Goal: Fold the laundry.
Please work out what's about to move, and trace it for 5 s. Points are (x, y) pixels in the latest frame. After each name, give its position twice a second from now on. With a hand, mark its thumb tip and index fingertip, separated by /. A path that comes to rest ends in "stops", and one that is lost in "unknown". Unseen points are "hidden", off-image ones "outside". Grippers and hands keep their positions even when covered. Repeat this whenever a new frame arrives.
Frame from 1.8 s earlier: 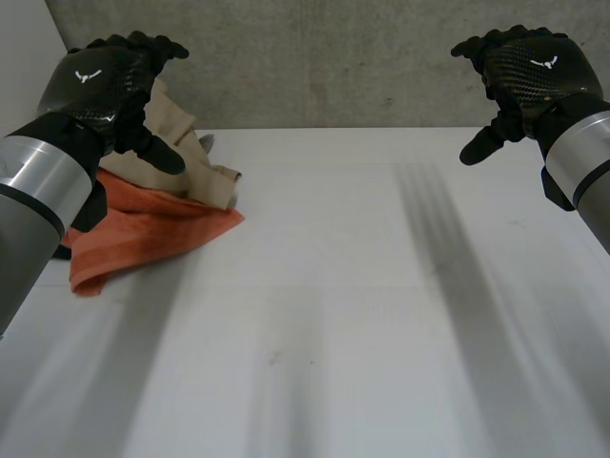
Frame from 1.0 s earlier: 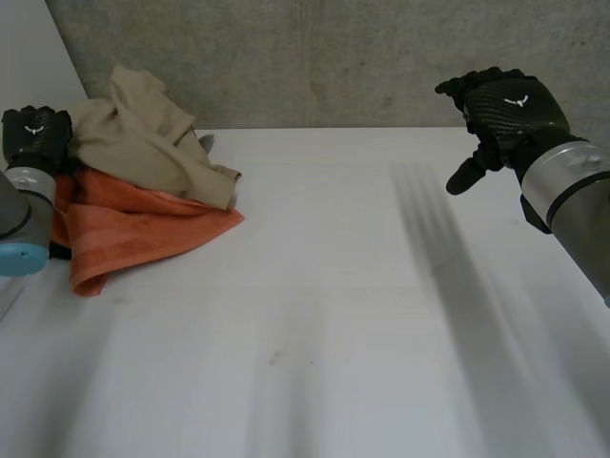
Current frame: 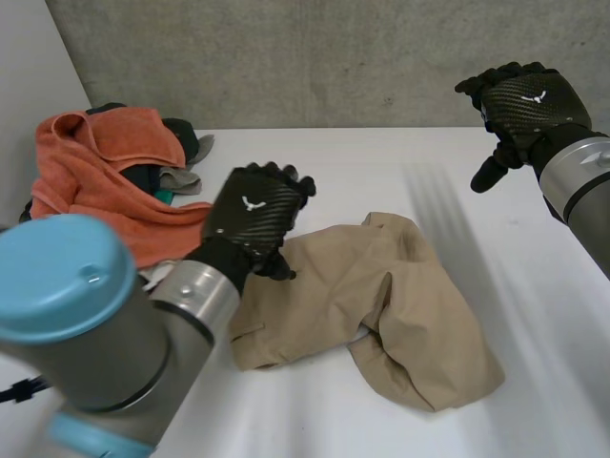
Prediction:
khaki shorts: (374, 310) (364, 281) (354, 251) (351, 261) (360, 329) (360, 329) (378, 289) (386, 207) (347, 77) (346, 217) (349, 246)
left robot hand: (292, 276)/(312, 191) (359, 276)/(385, 209) (427, 277)/(459, 228) (394, 282)/(425, 234) (213, 297)/(228, 221) (216, 344)/(221, 283) (213, 269)/(219, 230) (210, 185)/(218, 164) outside (239, 277)/(259, 244) (242, 229)/(264, 188)
right robot hand: (475, 188)/(457, 89) (487, 195)/(465, 98) (499, 203)/(473, 107) (488, 244)/(457, 151) (443, 337)/(404, 248) (420, 390)/(376, 308) (457, 281)/(424, 228) (499, 160)/(478, 135) outside (452, 260)/(434, 238) (471, 240)/(452, 213)

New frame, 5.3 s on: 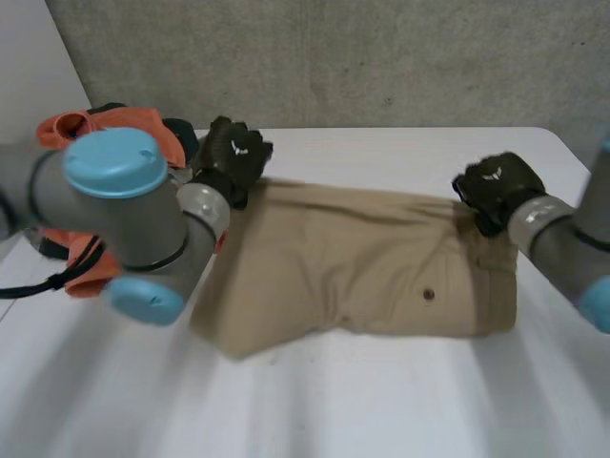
khaki shorts: (351, 262) (375, 268) (400, 273) (402, 282) (370, 296) (371, 294) (372, 293) (402, 279) (467, 248) (531, 217) (557, 204)
left robot hand: (244, 200)/(268, 155) (252, 210)/(280, 143) (260, 220)/(293, 131) (290, 235)/(324, 134) (353, 257)/(384, 160) (324, 293)/(344, 202) (341, 258)/(399, 151) (347, 272)/(420, 167) (305, 204)/(334, 99) (263, 135)/(249, 32) (125, 120)/(107, 53)
right robot hand: (482, 229)/(462, 198) (476, 238)/(450, 202) (471, 247)/(438, 206) (454, 253)/(421, 196) (423, 254)/(396, 165) (437, 289)/(407, 214) (452, 278)/(430, 216) (432, 296)/(423, 267) outside outside (506, 175)/(510, 100)

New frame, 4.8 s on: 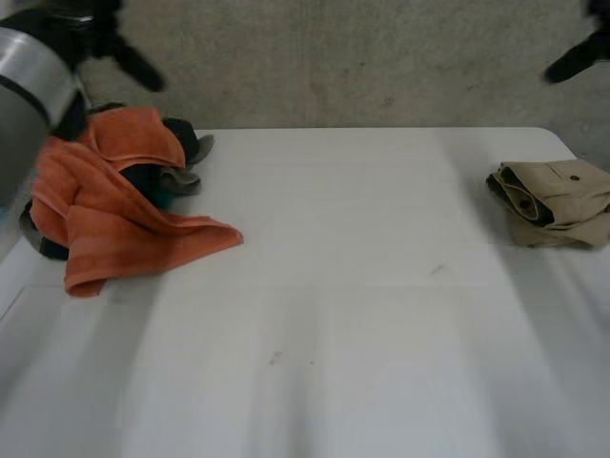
orange towel: (118, 200) (122, 203) (210, 124) (259, 183) (308, 242) (357, 301) (339, 280) (320, 260) (310, 237) (334, 205) (323, 203)
left robot hand: (158, 87)/(124, 0) (76, 170)/(82, 134) (215, 72)/(224, 24) (219, 142)/(233, 88) (222, 213)/(242, 153) (226, 283)/(252, 218) (227, 208)/(248, 152) (228, 132)/(244, 86) (229, 72)/(241, 33) outside outside
right robot hand: (549, 77)/(589, 8) (440, 323)/(392, 239) (469, 281)/(430, 193) (467, 303)/(428, 229) (464, 326)/(426, 265) (462, 348)/(424, 301) (455, 319)/(416, 259) (449, 290)/(408, 217) (435, 253)/(399, 180) (393, 185)/(380, 167) (375, 192)/(361, 169)

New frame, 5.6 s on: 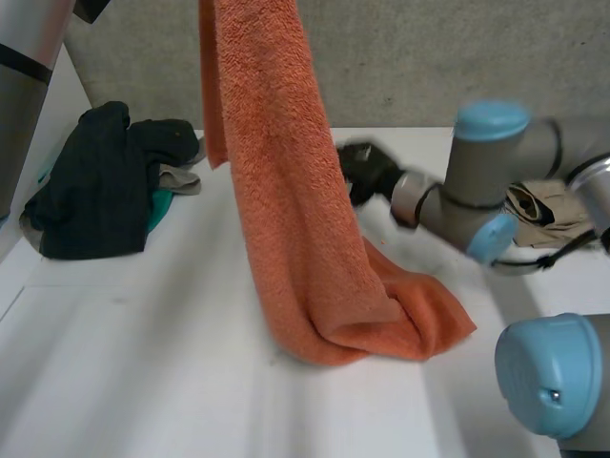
orange towel: (310, 200) (306, 188) (297, 209) (318, 116) (304, 135) (322, 216) (329, 248) (331, 243) (323, 219) (295, 196) (266, 172)
left robot hand: outside outside outside outside (175, 51)/(182, 29) (191, 213)/(209, 150) (182, 305)/(199, 245) (177, 288)/(188, 262) (160, 190)/(169, 167) (149, 126)/(158, 108) (138, 62)/(147, 48)
right robot hand: (353, 200)/(338, 172) (367, 204)/(341, 132) (341, 289)/(320, 250) (426, 112)/(413, 94) (462, 165)/(444, 133) (463, 262)/(431, 204) (472, 311)/(435, 240) (479, 294)/(444, 230) (481, 260)/(462, 229) (455, 251)/(440, 207) (429, 242)/(417, 185)

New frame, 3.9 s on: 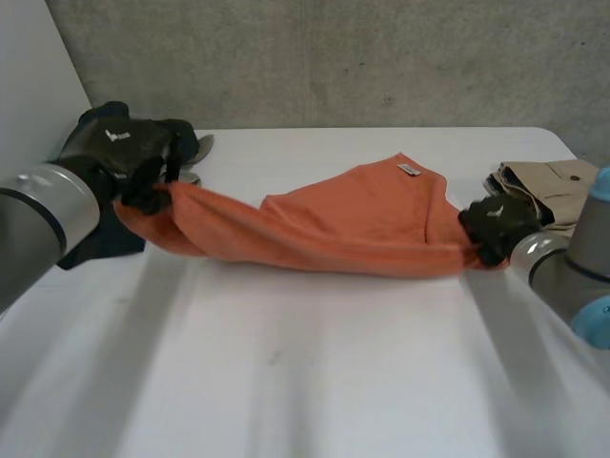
orange towel: (329, 224) (300, 200) (272, 177) (243, 153) (234, 134) (289, 161) (319, 190) (339, 119) (333, 167) (326, 218) (324, 218)
left robot hand: (162, 202)/(172, 179) (151, 139)/(160, 120) (140, 75)/(149, 60) (129, 11)/(138, 0) outside (78, 88)/(86, 57) (121, 100)/(133, 73) (139, 112)/(149, 80) (144, 191)/(161, 136) (148, 249)/(162, 188) (152, 290)/(164, 240)
right robot hand: (486, 261)/(467, 234) (460, 253)/(444, 212) (435, 244)/(421, 190) (409, 235)/(398, 168) (319, 265)/(321, 224) (515, 104)/(505, 69) (553, 87)/(543, 55) (544, 93)/(538, 64) (542, 184)/(528, 142) (512, 259)/(494, 205) (501, 258)/(487, 226)

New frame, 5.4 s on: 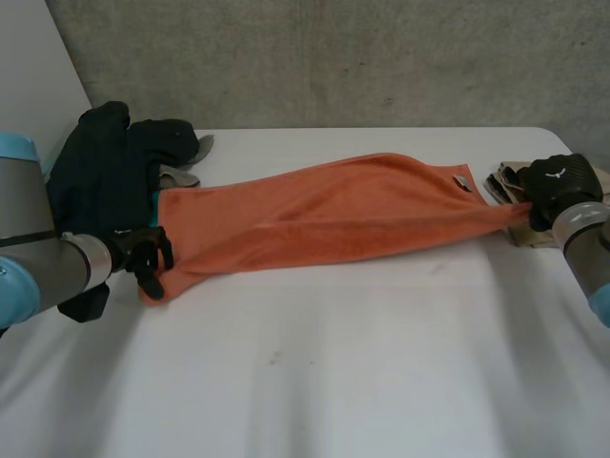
orange towel: (326, 219) (330, 227) (334, 234) (337, 238) (340, 239) (343, 240) (353, 292) (346, 295) (341, 290) (388, 298) (384, 291)
left robot hand: (158, 295)/(169, 265) (166, 290)/(177, 261) (174, 285)/(185, 257) (175, 284)/(186, 255) (171, 284)/(182, 254) (167, 284)/(179, 253) (112, 296)/(127, 267) (132, 276)/(147, 232) (156, 270)/(168, 202) (163, 271)/(177, 185) (167, 269)/(183, 173)
right robot hand: (536, 225)/(524, 196) (545, 231)/(528, 202) (554, 236)/(532, 208) (564, 245)/(539, 215) (573, 255)/(548, 225) (583, 265)/(558, 234) (597, 300)/(579, 277) (555, 272)/(532, 213) (546, 301)/(514, 227) outside (376, 291)/(329, 239)

